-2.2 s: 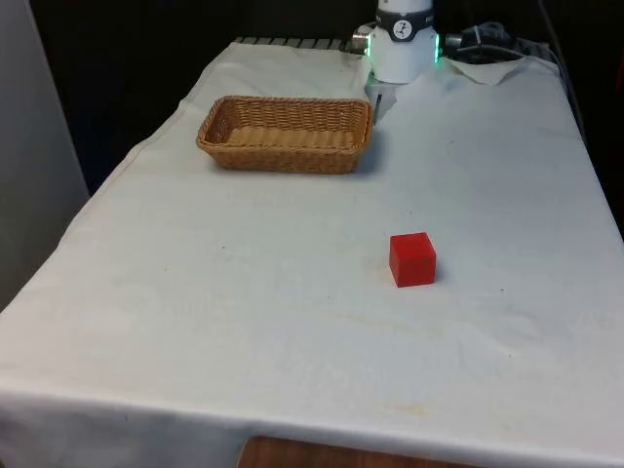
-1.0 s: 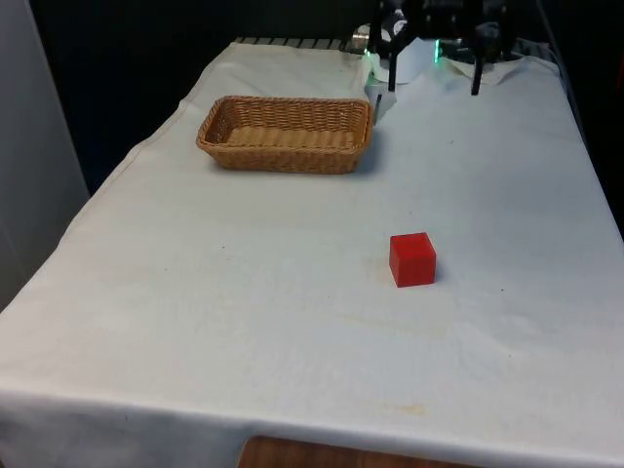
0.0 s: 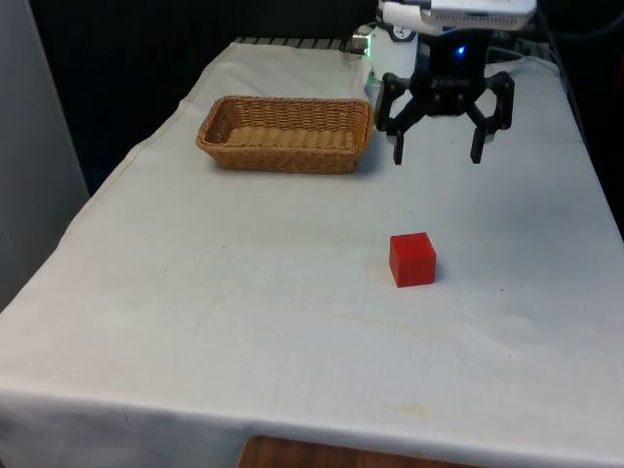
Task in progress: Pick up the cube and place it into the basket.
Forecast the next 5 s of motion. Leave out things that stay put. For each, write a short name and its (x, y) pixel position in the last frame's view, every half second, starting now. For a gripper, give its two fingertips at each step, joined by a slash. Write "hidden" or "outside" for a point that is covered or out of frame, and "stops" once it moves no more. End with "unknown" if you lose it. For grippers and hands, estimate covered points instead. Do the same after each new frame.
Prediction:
red cube: (412, 259) (412, 259) (412, 259) (412, 259) (411, 260) (406, 261) (401, 237) (391, 201) (381, 172) (371, 147) (365, 126)
black two-finger gripper: (398, 163)/(476, 162) (393, 197)/(467, 194) (383, 234)/(452, 227) (372, 258)/(439, 250) (377, 267)/(435, 258) (383, 269)/(429, 258) (380, 245)/(424, 233) (370, 208)/(413, 197) (360, 179)/(402, 170) (352, 155)/(392, 147) (346, 134)/(385, 126)

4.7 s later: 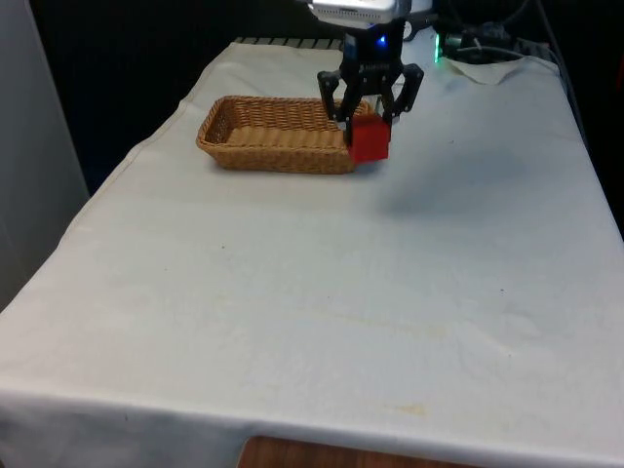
red cube: (368, 137) (363, 119) (358, 103) (357, 92) (345, 90) (331, 91) (317, 92) (304, 102) (291, 115) (281, 126) (281, 127)
black two-finger gripper: (348, 145)/(388, 137) (344, 126)/(382, 119) (339, 109)/(377, 103) (339, 98)/(376, 93) (328, 97)/(364, 91) (315, 98)/(349, 91) (301, 98)/(334, 92) (288, 107)/(321, 102) (275, 118)/(307, 115) (264, 127)/(297, 125) (254, 124)/(307, 120)

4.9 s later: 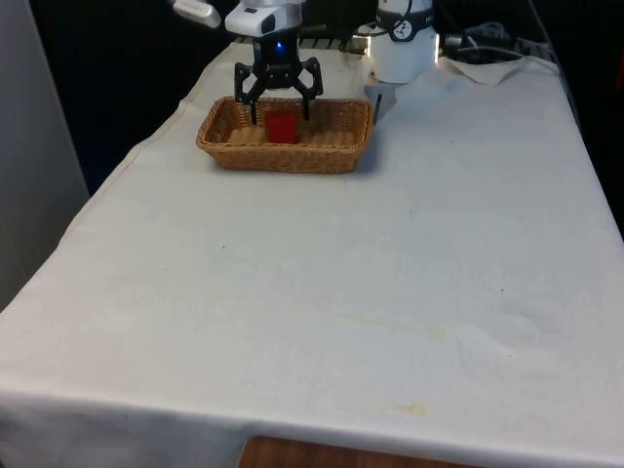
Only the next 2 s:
black two-finger gripper: (254, 124)/(307, 120) (253, 123)/(307, 119) (251, 109)/(306, 103) (248, 94)/(305, 85) (246, 78)/(304, 68)

